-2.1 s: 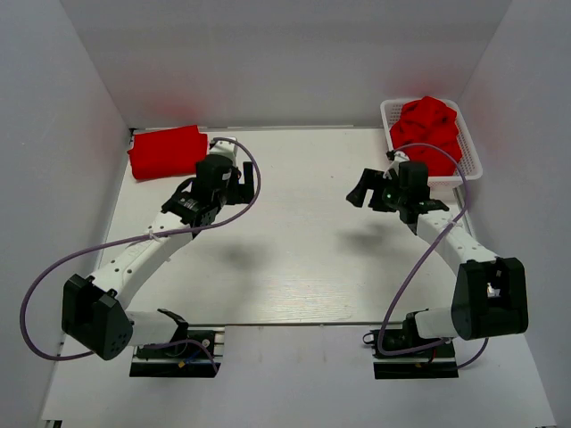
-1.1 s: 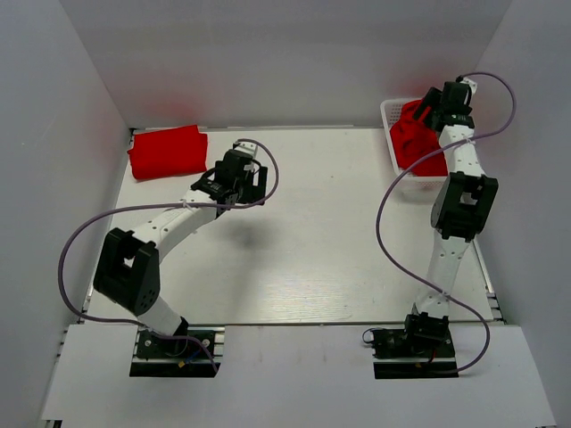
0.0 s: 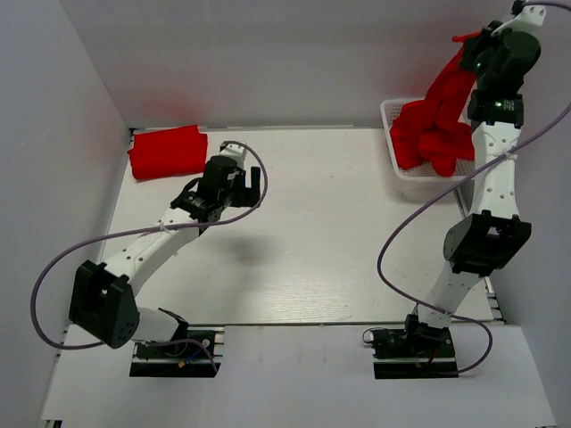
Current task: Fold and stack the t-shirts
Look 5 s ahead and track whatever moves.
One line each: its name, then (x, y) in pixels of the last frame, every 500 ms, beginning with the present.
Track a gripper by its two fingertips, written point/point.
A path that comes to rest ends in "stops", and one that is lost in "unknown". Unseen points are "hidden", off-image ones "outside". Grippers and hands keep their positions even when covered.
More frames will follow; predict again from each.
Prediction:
red t-shirt: (437, 118) (416, 101) (341, 148) (276, 193) (277, 208) (282, 208) (282, 208) (281, 207) (288, 194) (296, 170) (292, 145)
robot's left gripper: (230, 189)/(258, 193) (225, 187)/(254, 191) (211, 185)/(242, 187) (199, 202)/(231, 198) (210, 218)/(240, 215) (233, 230)/(260, 234) (251, 246)/(275, 253) (268, 240)/(272, 241) (248, 200)/(248, 200) (210, 134)/(210, 134) (217, 89)/(217, 89)
robot's right gripper: (468, 40)/(468, 40) outside (354, 4)/(354, 4) (288, 161)/(293, 159) (302, 184)/(324, 179) (346, 200)/(373, 202) (321, 205)/(345, 202) (307, 209)/(323, 206) (325, 180)/(325, 180) (371, 125)/(371, 125) (367, 93)/(367, 93)

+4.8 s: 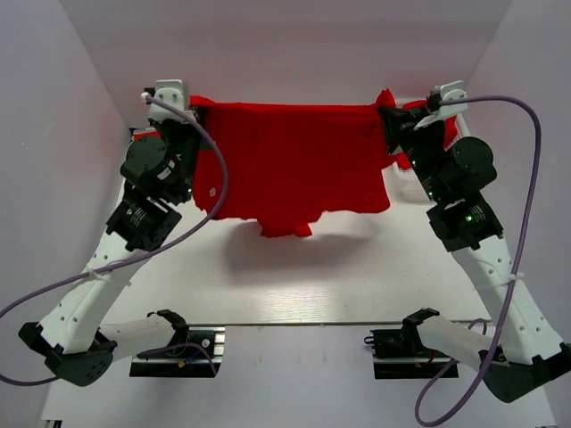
red t-shirt: (291, 160) (294, 126) (292, 135) (290, 165) (288, 175) (286, 176) (286, 176) (286, 176) (287, 176) (293, 182) (291, 181)
robot's left gripper: (200, 101)/(200, 101) (234, 63)/(234, 63) (202, 94)/(202, 94) (205, 244)/(235, 243) (215, 200)/(244, 195) (192, 230)/(217, 220) (176, 241)/(196, 227) (194, 225)/(194, 225) (203, 235)/(203, 235) (214, 232)/(214, 232) (201, 201)/(201, 201)
robot's right gripper: (381, 105)/(381, 105) (350, 73)/(350, 73) (367, 89)/(367, 89) (344, 224)/(369, 224) (337, 193)/(362, 195) (331, 206)/(355, 210) (338, 207)/(362, 212) (346, 213)/(370, 221) (352, 220)/(360, 223) (370, 217)/(370, 217) (399, 192)/(399, 192)

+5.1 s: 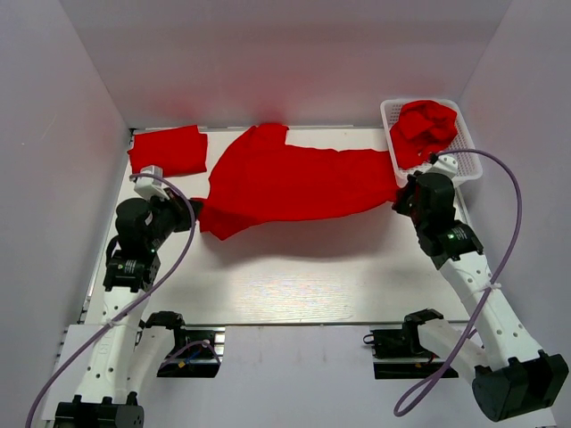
red t-shirt: (291, 181) (296, 204) (298, 215) (297, 203) (297, 196) (297, 192) (297, 191) (297, 191) (297, 191) (292, 205) (289, 210)
robot's left gripper: (201, 202)/(201, 202) (211, 244)/(211, 244) (217, 259)/(217, 259) (224, 215)/(224, 215) (225, 188)/(225, 188) (227, 172)/(227, 172) (229, 167)/(235, 165) (212, 169)/(234, 162) (226, 212)/(248, 205) (218, 227)/(240, 218) (215, 234)/(239, 225)
robot's right gripper: (400, 192)/(400, 192) (394, 248)/(394, 248) (395, 280)/(395, 280) (394, 242)/(394, 242) (394, 219)/(394, 219) (393, 211)/(393, 211) (383, 197)/(399, 205) (375, 198)/(400, 209) (360, 219)/(383, 229) (371, 234)/(392, 248) (367, 247)/(390, 259)

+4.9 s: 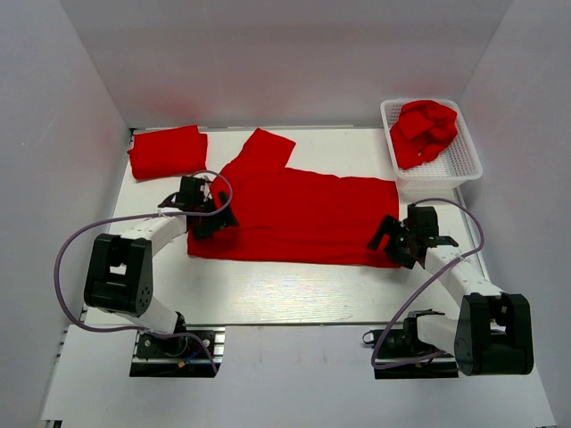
red t-shirt: (289, 210) (289, 210) (289, 210) (290, 210) (290, 210) (292, 210) (292, 210) (291, 211) (279, 226) (275, 233) (275, 233)
robot's left gripper: (215, 235)/(238, 225) (220, 238)/(242, 230) (229, 229)/(237, 226) (234, 222)/(234, 222) (247, 198)/(247, 198) (265, 184)/(265, 184) (254, 180)/(276, 184) (222, 215)/(247, 213) (199, 255)/(226, 245) (204, 211)/(231, 202) (207, 151)/(231, 146)
robot's right gripper: (367, 247)/(390, 259) (366, 246)/(389, 257) (366, 245)/(388, 257) (366, 245)/(389, 256) (366, 244)/(389, 256) (366, 242)/(389, 254) (367, 242)/(390, 253) (371, 226)/(396, 235) (352, 240)/(375, 247) (348, 215)/(373, 219) (344, 168)/(368, 174)

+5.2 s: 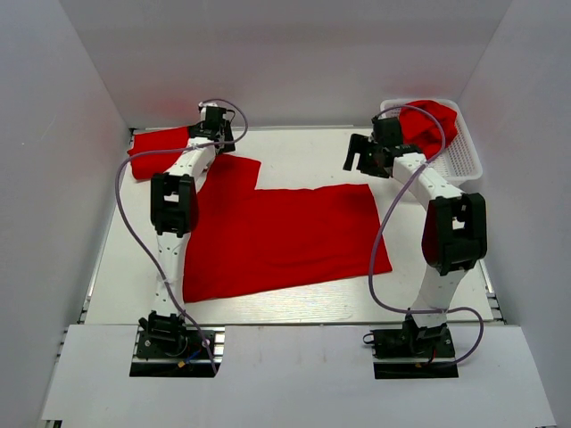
red t-shirt: (275, 233) (275, 233) (275, 233) (275, 233) (275, 233) (275, 233) (275, 233) (276, 236) (278, 240) (279, 245) (279, 248)
robot's left gripper: (200, 153)/(224, 149) (213, 150)/(233, 148) (214, 154)/(230, 151) (221, 158)/(222, 158) (221, 161)/(221, 161) (221, 164)/(221, 164) (223, 163)/(223, 163) (221, 167)/(221, 167) (220, 209)/(220, 209) (213, 220)/(213, 220) (204, 249)/(204, 249)
robot's right gripper: (345, 168)/(369, 173) (347, 175)/(371, 180) (347, 178)/(371, 184) (348, 178)/(372, 184) (348, 175)/(371, 182) (351, 183)/(374, 190) (364, 187)/(364, 187) (364, 185)/(364, 185) (366, 192)/(366, 192) (370, 190)/(370, 190) (372, 191)/(372, 191)

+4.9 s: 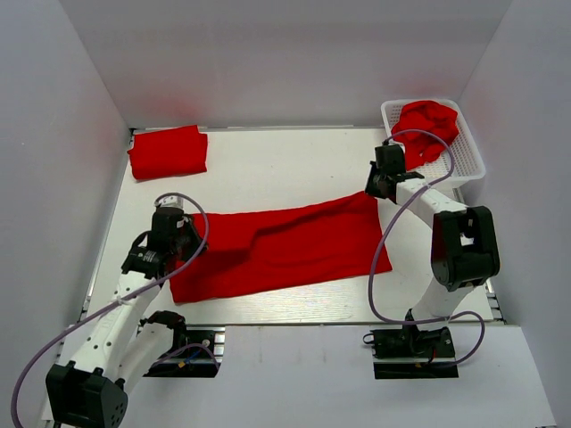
red t-shirt: (279, 248) (279, 250) (279, 253) (279, 253) (279, 252) (279, 247) (279, 241) (282, 234) (298, 222) (301, 217) (300, 216)
robot's left gripper: (206, 244)/(206, 244) (200, 258)/(200, 258) (188, 274)/(212, 259) (191, 262)/(216, 247) (204, 252)/(229, 240) (203, 246)/(228, 234) (203, 234)/(228, 224) (212, 204)/(237, 197) (270, 151)/(291, 148) (299, 145)/(315, 143) (296, 138)/(314, 138)
robot's right gripper: (371, 191)/(371, 191) (375, 195)/(375, 195) (371, 208)/(396, 216) (367, 199)/(394, 206) (323, 219)/(346, 219) (365, 232)/(391, 238) (359, 225)/(384, 230) (338, 243)/(358, 246) (318, 288)/(335, 282) (299, 303)/(311, 292) (290, 269)/(306, 255)

